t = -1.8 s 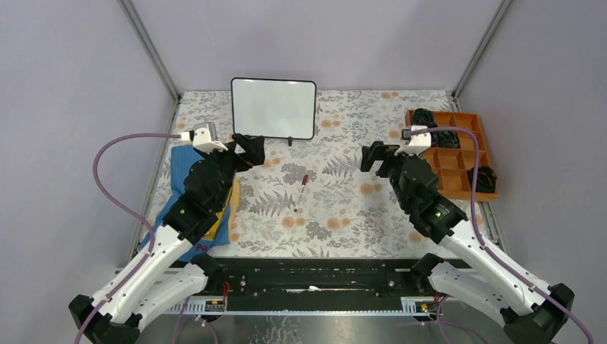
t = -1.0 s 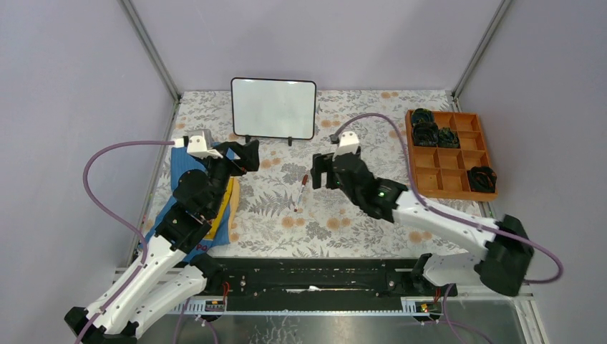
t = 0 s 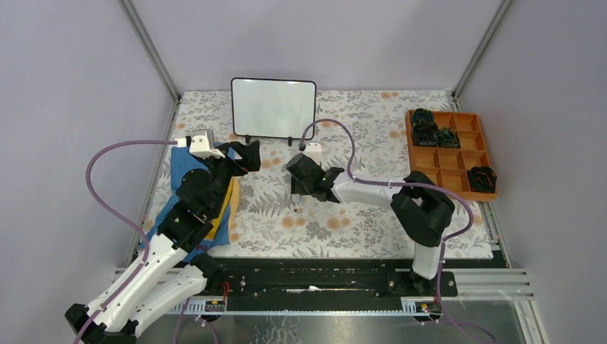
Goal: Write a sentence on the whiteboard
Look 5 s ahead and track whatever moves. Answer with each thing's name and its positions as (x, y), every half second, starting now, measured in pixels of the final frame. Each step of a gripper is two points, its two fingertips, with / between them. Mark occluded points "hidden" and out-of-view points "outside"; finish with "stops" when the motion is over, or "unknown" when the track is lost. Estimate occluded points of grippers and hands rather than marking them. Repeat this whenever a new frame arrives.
white marker: (301, 193) (301, 193) (302, 194) (323, 186) (351, 177) (364, 179) (369, 185) (369, 185) (369, 185) hidden hidden
robot's right gripper: (295, 185)/(307, 185) (297, 192)/(307, 191) (300, 193)/(308, 193) (310, 192)/(310, 192) (351, 174)/(351, 174) (366, 177)/(366, 177) (369, 184)/(372, 184) (357, 170)/(375, 170) (303, 151)/(319, 151) (283, 147)/(297, 149) (284, 148)/(296, 150)

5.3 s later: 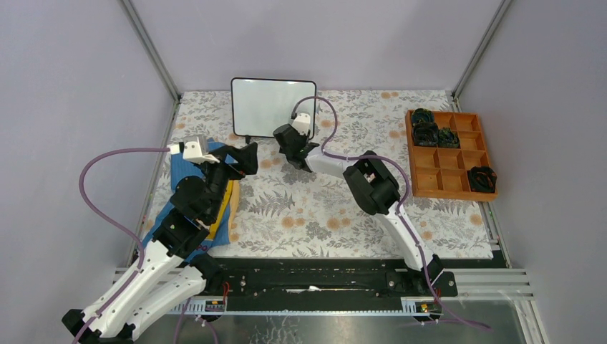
black-framed whiteboard: (273, 109) (273, 109) (273, 109) (275, 111) (284, 117) (302, 133) (312, 148) (316, 154) stops
robot's right gripper: (287, 144)/(299, 145) (289, 142)/(298, 144) (289, 143)/(295, 143) (290, 143)/(294, 143) (300, 150)/(303, 150) (321, 168)/(325, 168) (333, 183)/(337, 183) (337, 188)/(341, 187) (337, 191)/(345, 190) (336, 195)/(354, 191) (352, 189)/(373, 190)

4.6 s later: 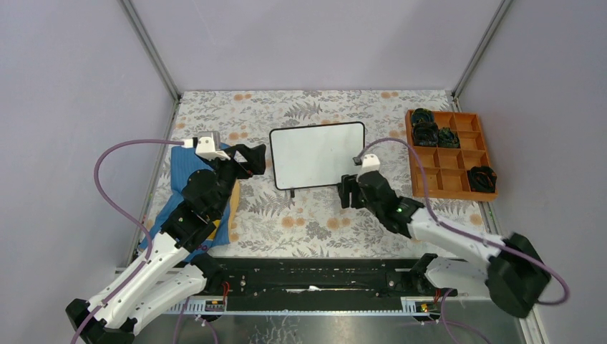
white marker: hidden hidden (369, 185) (369, 185) (372, 186) (376, 192) (379, 201) (379, 201) (379, 200) (375, 194) (366, 180)
red marker cap: hidden hidden (368, 172) (368, 172) hidden hidden hidden hidden hidden hidden (361, 155)
robot's left gripper: (241, 147)/(266, 146) (243, 147)/(267, 146) (247, 147)/(271, 147) (249, 148)/(273, 149) (250, 148)/(274, 149) (250, 148)/(273, 149) (250, 148)/(274, 150) (251, 148)/(274, 150) (251, 149)/(275, 150) (250, 149)/(274, 150) (257, 149)/(279, 153)
robot's right gripper: (340, 193)/(358, 189) (359, 192)/(379, 195) (368, 193)/(382, 195) (368, 191)/(378, 193) (371, 192)/(376, 193) (378, 201)/(380, 202) (376, 205)/(382, 206) (378, 201)/(384, 202) (377, 200)/(381, 200) (378, 199)/(380, 199) (377, 180)/(379, 180)

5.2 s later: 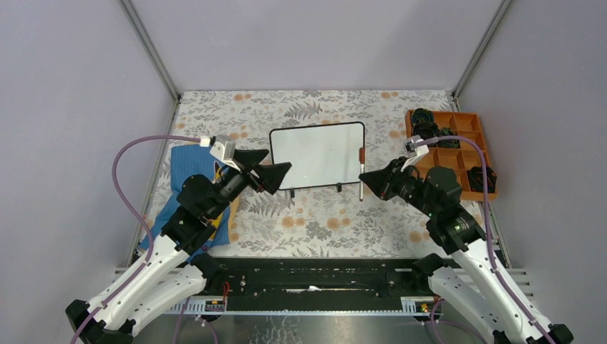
white marker: (361, 174) (324, 186) (317, 188) (315, 190) (315, 190) (313, 190) (311, 191) (311, 193) (312, 195) stops
red marker cap: (361, 155) (320, 168) (313, 170) (310, 171) (310, 171) (309, 172) (307, 173) (306, 174) (306, 176) (306, 177) (302, 172)
robot's left gripper: (273, 153)/(292, 164) (299, 164)/(309, 181) (312, 169)/(319, 180) (316, 171)/(319, 178) (317, 173)/(319, 177) (317, 173)/(318, 176) (316, 174)/(317, 175) (313, 175)/(313, 176) stops
robot's right gripper: (361, 175)/(362, 175) (323, 188)/(323, 186) (316, 190)/(317, 189) (314, 192)/(315, 191) (313, 192)/(314, 190) (312, 191)/(313, 190) (310, 194)/(315, 186) (303, 190)/(307, 184) (303, 191)/(303, 191) stops

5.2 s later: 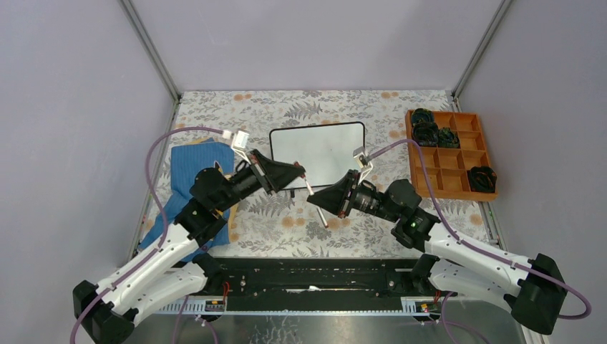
white marker: (315, 200) (322, 208) (349, 198) (355, 200) (357, 202) (359, 204) (359, 204) (359, 204) (353, 206) (336, 208) (323, 208)
red marker cap: (300, 169) (283, 156) hidden hidden hidden hidden (262, 203) stops
robot's left gripper: (307, 170)/(307, 170) (289, 154)/(289, 154) (266, 180)/(266, 180) (258, 193)/(258, 193) (259, 201)/(259, 201) (261, 203)/(263, 202) (261, 203)/(264, 202) (259, 201)/(267, 198) (265, 173)/(279, 170) (301, 176)/(305, 187) (311, 186)/(313, 197)
robot's right gripper: (308, 196)/(308, 196) (315, 202)/(315, 202) (344, 191)/(344, 191) (350, 194)/(350, 193) (352, 195)/(352, 195) (354, 197)/(355, 196) (355, 197)/(355, 197) (355, 197)/(355, 197) (351, 198)/(351, 198) (324, 201)/(324, 201) (313, 201)/(313, 201)

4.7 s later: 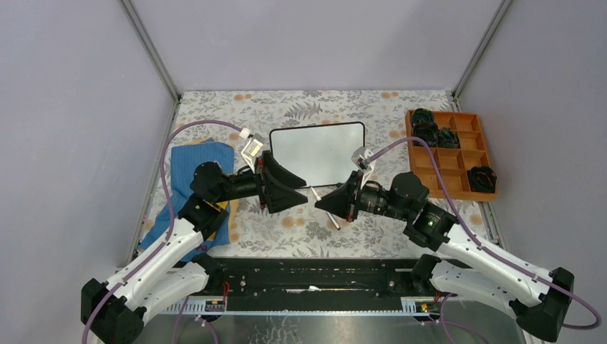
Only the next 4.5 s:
white marker: (325, 208) (321, 207) (321, 207) (323, 200) (320, 188) (313, 174) (309, 166) stops
robot's left gripper: (308, 184)/(309, 198) (314, 187)/(315, 196) (317, 192)/(317, 193) (314, 187)/(314, 187) (298, 164)/(298, 164) (291, 159)/(291, 159) stops
robot's right gripper: (316, 202)/(316, 202) (312, 201)/(312, 201) (311, 201)/(312, 201) (310, 203)/(314, 193) (315, 190)/(319, 178) (309, 170)/(313, 165) (306, 166)/(308, 163) stops

